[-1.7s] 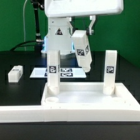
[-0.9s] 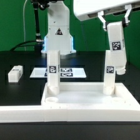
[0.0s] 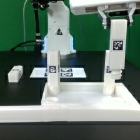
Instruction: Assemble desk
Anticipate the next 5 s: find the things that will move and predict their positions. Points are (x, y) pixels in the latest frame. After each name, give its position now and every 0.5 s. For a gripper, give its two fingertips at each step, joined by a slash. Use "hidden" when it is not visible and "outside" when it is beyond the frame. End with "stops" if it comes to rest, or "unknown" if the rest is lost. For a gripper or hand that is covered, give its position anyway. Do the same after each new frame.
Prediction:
white desk leg: (118, 48) (120, 57) (122, 66) (123, 74) (122, 76) (121, 78) (121, 78) stops
gripper: (111, 26)/(125, 25) (110, 47)/(123, 47) (117, 53)/(130, 52) (118, 53)/(131, 53) (115, 55)/(128, 54) (117, 58)/(130, 58) (116, 58)/(129, 58) (112, 58)/(133, 58) (108, 58)/(137, 58) (105, 45)/(135, 44) (102, 43)/(133, 43)

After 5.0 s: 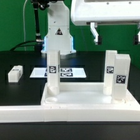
white desk leg: (121, 79) (121, 79) (121, 79) (121, 79) (120, 78) (120, 78) (122, 78) (124, 79) (124, 78) (127, 78) (129, 77)
gripper: (102, 43)/(133, 43) (101, 45)/(132, 47) (107, 58)/(138, 60) (115, 60)/(137, 62) (117, 61)/(130, 62) (113, 59)/(119, 60) (122, 58)/(124, 58) (112, 59)/(130, 61) (109, 61)/(134, 62) (115, 65)/outside (116, 65)/outside

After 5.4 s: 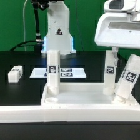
white desk leg: (129, 77) (129, 77) (125, 77) (117, 77) (116, 77) (120, 78) (120, 79) (120, 79) (120, 79) (119, 79) (117, 79)
gripper: (122, 67)/outside (126, 68)/outside (125, 68)/(139, 70) (111, 70)/(123, 71) (109, 69)/(116, 70) (121, 71)/(124, 72) (120, 70)/(125, 73) (113, 68)/(132, 71) (108, 68)/(137, 68) (111, 66)/(129, 66) (111, 67)/(122, 67)

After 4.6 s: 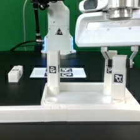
white desk leg: (119, 79) (117, 79) (117, 79) (118, 79) (119, 80) (119, 80) (120, 80) (121, 80) (122, 80) (122, 80) (123, 80)
gripper: (111, 66)/(128, 66) (110, 66)/(120, 67) (111, 66)/(115, 68) (110, 66)/(122, 69) (110, 65)/(136, 66) (106, 66)/(136, 66) (114, 66)/(127, 67) (113, 66)/(122, 67) (121, 65)/(123, 67) (114, 66)/(135, 70) (113, 67)/outside

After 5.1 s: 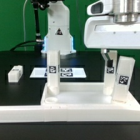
white desk leg: (123, 80) (119, 80) (118, 80) (119, 80) (118, 81) (118, 81) (118, 81) (118, 81) (119, 81) (121, 82) (121, 81)
gripper: (112, 67)/outside (111, 68)/(129, 69) (114, 68)/(125, 69) (118, 68)/(122, 70) (113, 68)/(125, 70) (106, 69)/(131, 70) (104, 69)/(133, 69) (111, 69)/(124, 69) (115, 69)/(126, 71) (120, 68)/(125, 71) (113, 67)/(133, 71)

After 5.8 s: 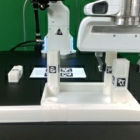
white desk leg: (120, 81) (120, 81) (119, 81) (119, 82) (119, 81) (119, 80) (111, 80) (112, 80) stops
white desk top: (84, 96) (84, 96) (83, 96) (84, 96) (83, 94) (80, 88) (78, 94) stops
white desk leg: (54, 70) (53, 70) (53, 70) (54, 70) (55, 66) (59, 55) (49, 69) (47, 69) stops
white desk leg: (110, 71) (110, 71) (110, 71) (110, 71) (111, 71) (113, 70) (105, 70) (103, 70) stops
gripper: (107, 71)/(135, 71) (111, 70)/(130, 70) (114, 70)/(127, 71) (116, 69)/(125, 72) (117, 69)/(123, 72) (127, 70)/(126, 71) (130, 70)/(128, 71) outside outside outside (111, 26)/(125, 14)

